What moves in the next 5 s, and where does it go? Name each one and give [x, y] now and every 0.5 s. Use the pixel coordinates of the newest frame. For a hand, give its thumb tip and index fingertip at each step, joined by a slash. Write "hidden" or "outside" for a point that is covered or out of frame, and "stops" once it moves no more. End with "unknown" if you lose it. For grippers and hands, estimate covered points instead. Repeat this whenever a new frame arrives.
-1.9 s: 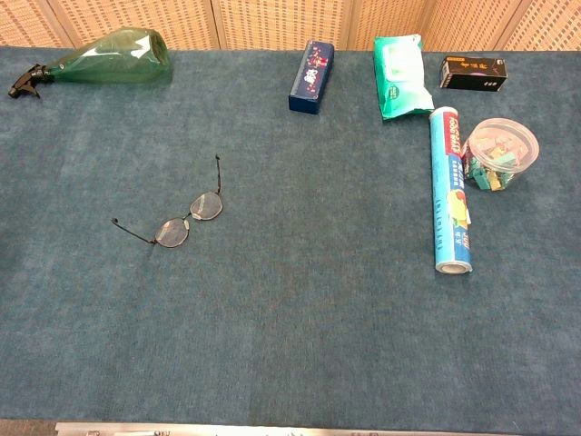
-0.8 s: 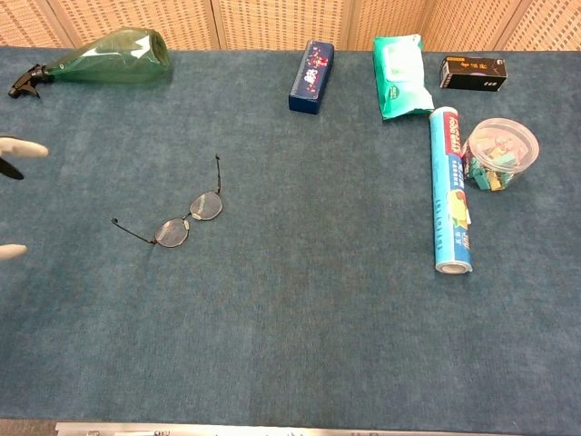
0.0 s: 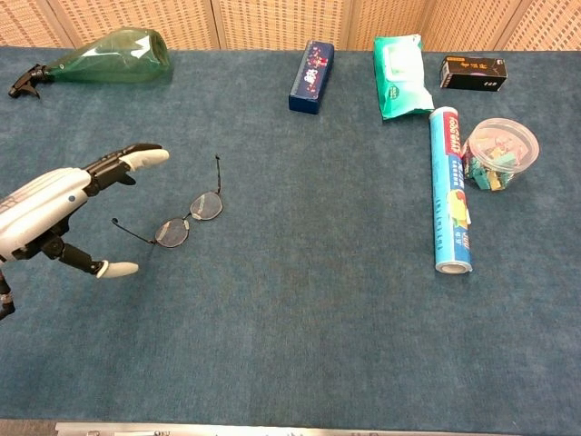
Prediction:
thin-framed eyeglasses: [182, 213] [182, 213] [182, 213] [176, 224] [165, 231] [153, 233] [153, 233] [153, 233] [155, 234] [158, 236] [161, 241]
white five-fingered robot hand: [137, 268]/[168, 154] [153, 253]/[175, 145] [155, 241]/[164, 143] [136, 227]/[138, 131] [121, 216]/[119, 122] [101, 216]/[98, 120] [76, 212]/[71, 116] [83, 189]/[69, 93] [103, 182]/[86, 83] [125, 191]/[110, 90] [147, 206]/[137, 107]

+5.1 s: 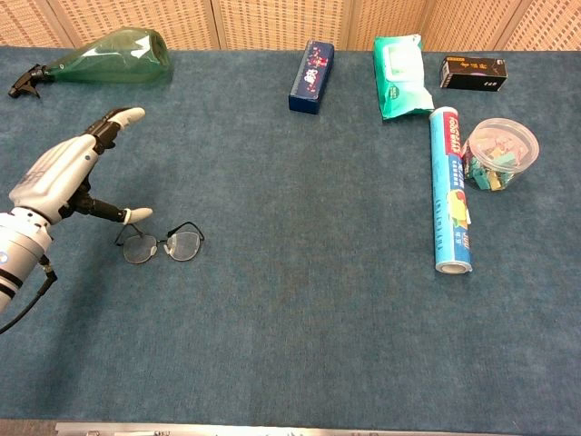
white five-fingered robot hand: [152, 211]/[143, 112] [169, 231]/[167, 135] [182, 237]/[184, 144] [191, 236]/[194, 145] [182, 223]/[184, 127] [156, 201]/[152, 92] [147, 187]/[142, 61] [178, 190]/[186, 70] [208, 199]/[225, 81] [224, 209]/[245, 91] [230, 213]/[252, 98]

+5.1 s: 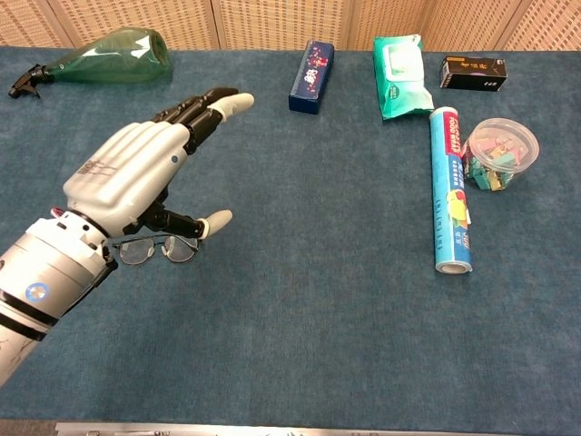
white five-fingered robot hand: [231, 213]/[252, 99] [227, 213]/[245, 106] [213, 211]/[226, 107] [204, 211]/[214, 104] [218, 218]/[230, 114] [210, 218]/[219, 119] [203, 214]/[212, 117] [192, 213]/[195, 121] [189, 220]/[192, 129] [200, 235]/[210, 139] [204, 222]/[212, 124]

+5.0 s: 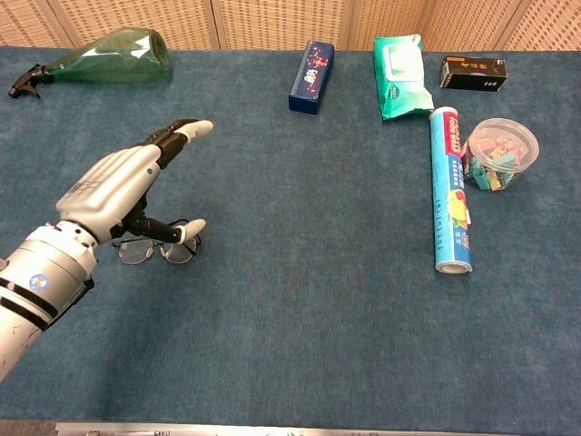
white five-fingered robot hand: [204, 222]/[212, 124] [192, 211]/[192, 118] [181, 202]/[188, 124] [181, 207]/[188, 131] [182, 206]/[191, 131] [179, 197]/[192, 125] [167, 195]/[183, 134] [157, 208]/[173, 151] [152, 224]/[170, 170] [153, 234]/[172, 181] [154, 233]/[175, 180]

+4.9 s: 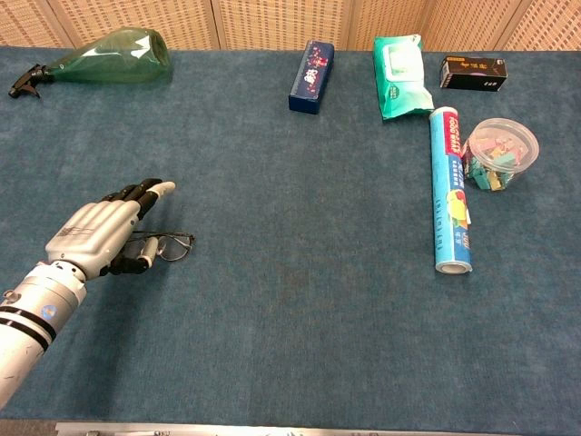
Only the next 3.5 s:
white five-fingered robot hand: [153, 238]/[174, 185] [156, 214]/[177, 158] [149, 213]/[169, 159] [149, 221]/[169, 170] [152, 228]/[172, 178] [125, 210]/[144, 157] [86, 181]/[103, 123] outside

